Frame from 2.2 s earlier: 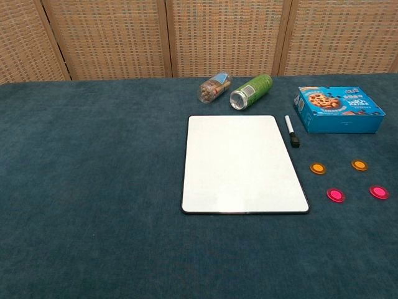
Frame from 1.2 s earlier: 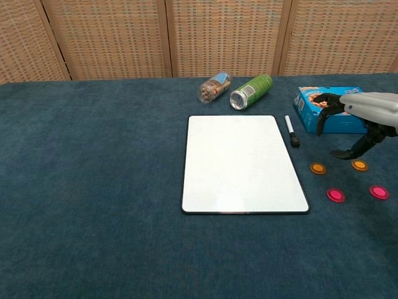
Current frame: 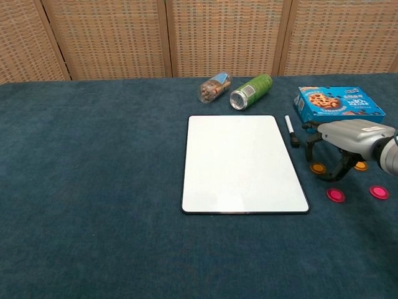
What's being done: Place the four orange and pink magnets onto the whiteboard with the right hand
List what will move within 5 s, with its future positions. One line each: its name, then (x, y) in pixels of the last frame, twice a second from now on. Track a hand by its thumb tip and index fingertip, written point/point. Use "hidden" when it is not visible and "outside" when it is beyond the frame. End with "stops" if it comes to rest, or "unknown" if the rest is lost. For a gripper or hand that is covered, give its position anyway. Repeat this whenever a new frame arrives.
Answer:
orange round magnet: (318, 168) (318, 168) (317, 167) (299, 157) (256, 150) (229, 160) stops
right robot hand: (319, 176)/(309, 160) (320, 176)/(312, 161) (320, 175)/(313, 162) (301, 165)/(296, 151) (264, 152)/(253, 128) (273, 149)/(257, 116) (337, 159)/(327, 139) (357, 167)/(348, 149) (367, 173)/(359, 154) (361, 171)/(352, 154) (360, 173)/(351, 156)

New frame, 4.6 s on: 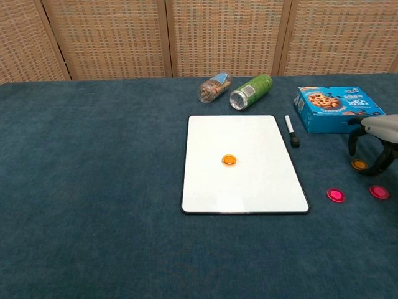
orange round magnet: (359, 165) (359, 165) (360, 166) (361, 166) (362, 166) (353, 159) (314, 150) (281, 151) (274, 155) stops
right robot hand: (361, 172)/(352, 154) (360, 173)/(351, 156) (359, 173)/(353, 159) (358, 173)/(354, 161) (358, 172)/(355, 161) (349, 166)/(346, 154) (311, 158)/(307, 145) (280, 156)/(273, 140) (275, 151)/(261, 126) (337, 172)/(325, 153) (377, 189)/(365, 172)

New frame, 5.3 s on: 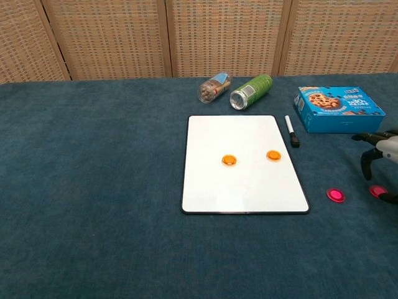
pink round magnet: (379, 192) (379, 192) (379, 192) (379, 192) (379, 192) (372, 186) (341, 164) (284, 160) (238, 176) (234, 187) (234, 187)
right robot hand: (381, 196)/(368, 179) (381, 200)/(369, 183) (384, 201)/(373, 185) (384, 201)/(373, 186) (383, 201)/(372, 185) (376, 195)/(366, 179) (346, 173)/(335, 157) (289, 169)/(279, 154) (243, 182)/(230, 163) (254, 180)/(230, 145) (323, 179)/(305, 155)

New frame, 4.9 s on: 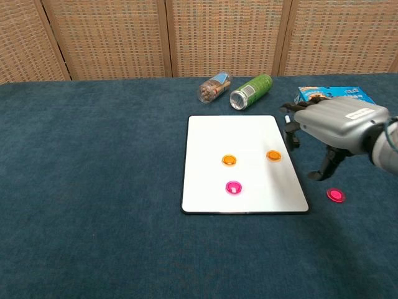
pink round magnet: (336, 195) (336, 195) (336, 195) (336, 195) (336, 195) (335, 195) (336, 197) (330, 191) (302, 175) (285, 176) (281, 179)
right robot hand: (310, 175)/(291, 149) (345, 193)/(331, 171) (341, 202)/(327, 181) (341, 204)/(328, 183) (343, 204)/(331, 186) (343, 202)/(333, 188) (344, 205)/(335, 190) (338, 199)/(331, 183) (309, 184)/(303, 168) (292, 184)/(287, 170) (291, 185)/(278, 167)

